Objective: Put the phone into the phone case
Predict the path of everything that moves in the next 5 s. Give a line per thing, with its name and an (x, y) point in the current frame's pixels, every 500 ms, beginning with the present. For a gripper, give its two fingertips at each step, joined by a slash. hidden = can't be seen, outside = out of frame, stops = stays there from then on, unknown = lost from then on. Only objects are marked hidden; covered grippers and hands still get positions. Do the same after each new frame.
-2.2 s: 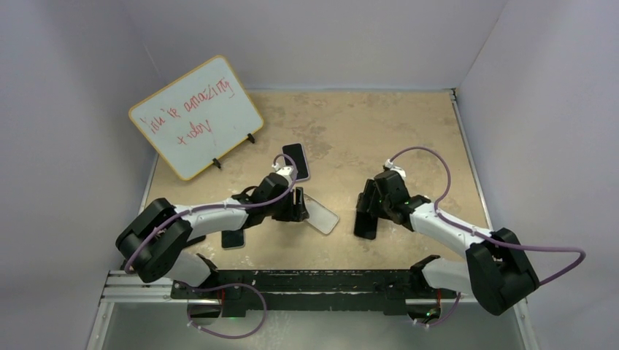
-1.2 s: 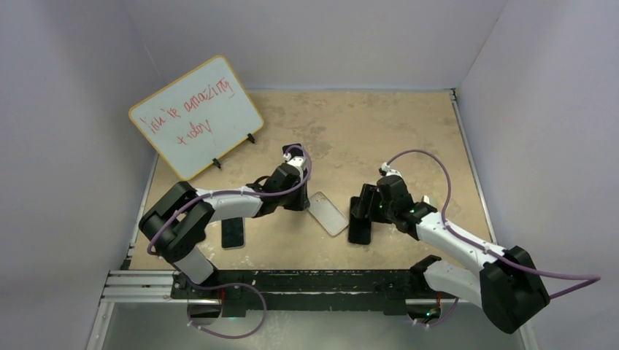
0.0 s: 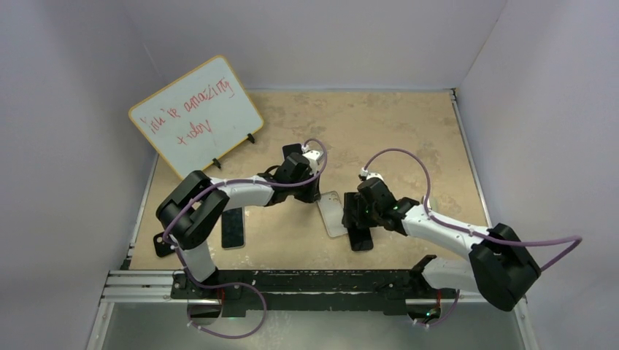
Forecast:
black phone: (358, 228) (357, 228) (352, 222) (346, 215) (342, 215) (338, 213) (336, 213) (335, 213) (334, 215) stops
robot's right gripper: (343, 221)/(367, 220) (345, 222)/(365, 220) (341, 215)/(361, 213) (336, 207)/(355, 206) (332, 207)/(350, 208) (328, 204)/(346, 207) (326, 200)/(344, 203) (327, 204)/(346, 205) (323, 209)/(341, 207) stops

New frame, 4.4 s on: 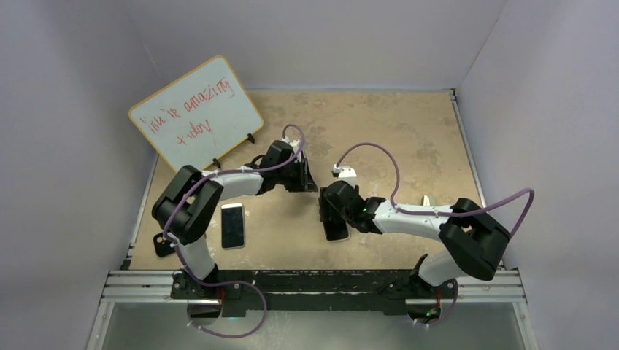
robot's left gripper: (312, 189)/(317, 189) (308, 189)/(316, 189) (311, 210)/(317, 210) (321, 213)/(323, 213) (325, 212)/(326, 212) (323, 212)/(327, 212) (323, 219)/(326, 219) (323, 220)/(324, 220) (319, 221)/(320, 221) (319, 221)/(320, 221) (317, 215)/(328, 216)
robot's right gripper: (322, 211)/(341, 209) (319, 211)/(343, 209) (335, 213)/(352, 213) (335, 218)/(348, 218) (336, 219)/(346, 219) (337, 218)/(347, 219) (336, 220)/(346, 222) (334, 219)/(343, 222) (331, 215)/(339, 217) (327, 218)/(333, 220) (332, 215)/(332, 215)

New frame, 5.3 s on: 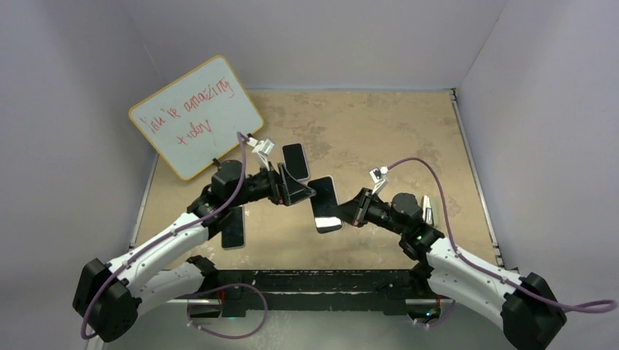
clear phone case: (325, 204) (323, 203) (320, 207) (320, 210) (321, 207) (324, 194) (326, 193) (326, 190) (326, 189) (327, 197) (329, 200)
black phone: (325, 204) (323, 203) (320, 207) (320, 210) (321, 207) (324, 194) (326, 193) (326, 190) (326, 189) (327, 197) (329, 200)
robot's left gripper: (304, 188)/(315, 192) (304, 187)/(313, 194) (309, 189)/(309, 197) (310, 191)/(311, 192) (312, 191)/(314, 194) (319, 207)/(319, 207) (319, 206)/(320, 206) (317, 207)/(318, 207) (316, 206)/(317, 206) (312, 185)/(321, 188) (311, 185)/(319, 187)
robot's right gripper: (329, 210)/(329, 210) (328, 206)/(328, 206) (326, 212)/(326, 212) (326, 215)/(325, 212) (323, 208)/(323, 208) (325, 195)/(325, 195) (324, 193)/(324, 193) (325, 188)/(325, 188) (326, 189)/(327, 189) (326, 198)/(327, 198) (327, 202)/(328, 202)

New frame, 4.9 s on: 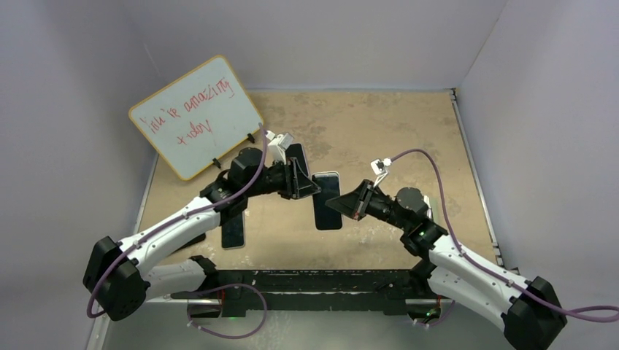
clear phone case: (327, 201) (340, 195) (364, 179) (372, 176) stops
black phone: (327, 201) (340, 195) (363, 179) (372, 176) stops
black phone with silver edge: (232, 226) (232, 226) (232, 226) (232, 226) (232, 226) (232, 226) (232, 226) (232, 226) (239, 226) (260, 224) (273, 225)
robot's left gripper: (315, 186)/(320, 187) (278, 178)/(302, 188) (260, 180)/(286, 191) (259, 181)/(286, 192) (247, 188)/(276, 193) (228, 198)/(256, 196) (221, 208)/(248, 203) (220, 211)/(247, 207) (229, 211)/(250, 208) (256, 209)/(273, 202) (266, 210)/(282, 202)
robot's right gripper: (327, 202)/(327, 202) (342, 195)/(343, 195) (365, 178)/(366, 179) (365, 175)/(375, 175) (364, 167)/(388, 170) (355, 171)/(375, 177) (353, 170)/(373, 174) (353, 172)/(372, 177) (351, 178)/(368, 183) (323, 208)/(336, 211) (286, 217)/(297, 218)

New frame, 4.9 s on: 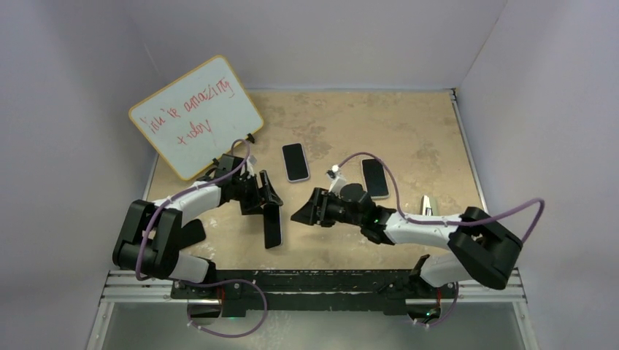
black phone with silver edge: (273, 225) (275, 224) (278, 223) (278, 223) (279, 223) (281, 223) (284, 222) (287, 220) (298, 216) (318, 206) (339, 201)
black phone case: (180, 238) (180, 238) (180, 238) (180, 238) (180, 238) (180, 238) (180, 238) (180, 237) (179, 234) (203, 220) (247, 218)
robot's left gripper: (266, 211)/(281, 203) (268, 209)/(283, 201) (269, 209)/(284, 200) (261, 205)/(280, 194) (224, 195)/(237, 180) (183, 224)/(186, 207) (175, 230)/(177, 215) (176, 232)/(178, 221) (179, 224)/(180, 223) (211, 211)/(212, 210) (253, 208)/(253, 208)
robot's right gripper: (292, 217)/(303, 218) (280, 218)/(289, 218) (281, 222)/(282, 222) (282, 222)/(282, 222) (283, 222)/(283, 222) (287, 222)/(287, 222) (289, 221)/(289, 221) (292, 219)/(292, 219) (303, 219)/(303, 219) (319, 207)/(319, 207) (346, 200)/(346, 200)

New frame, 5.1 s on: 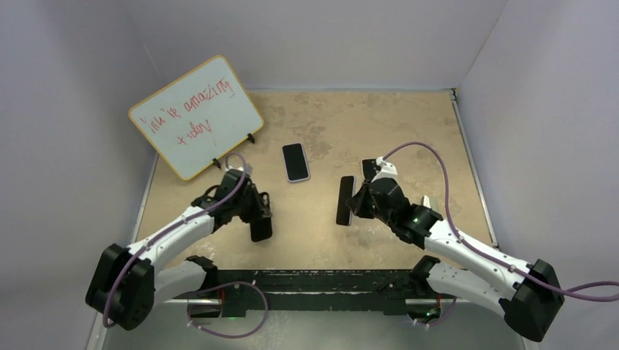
black phone with silver edge: (345, 200) (353, 204) (346, 205) (327, 212) (314, 216) (307, 219) (302, 220) (301, 220) (303, 221) (310, 223) (310, 223)
black phone case: (260, 219) (295, 224) (300, 223) (301, 223) (301, 223) (301, 223) (302, 223) (303, 223) (305, 224) (310, 224) (310, 224)
robot's left gripper: (269, 214)/(270, 213) (310, 223)/(312, 223) (300, 199)/(314, 197) (278, 208)/(288, 204) (284, 218)/(290, 215) (288, 221)/(291, 219) (291, 223)/(294, 222) (291, 223)/(295, 221) (292, 223)/(296, 221) (300, 225)/(303, 224) (299, 224)/(304, 223)
robot's right gripper: (349, 202)/(349, 202) (359, 205)/(359, 205) (353, 207)/(353, 207) (330, 212)/(330, 212) (317, 216)/(317, 216) (311, 221)/(311, 221) (306, 221)/(306, 221) (305, 221)/(305, 221) (307, 222)/(310, 222) (319, 218)/(325, 218) (321, 220)/(324, 220)

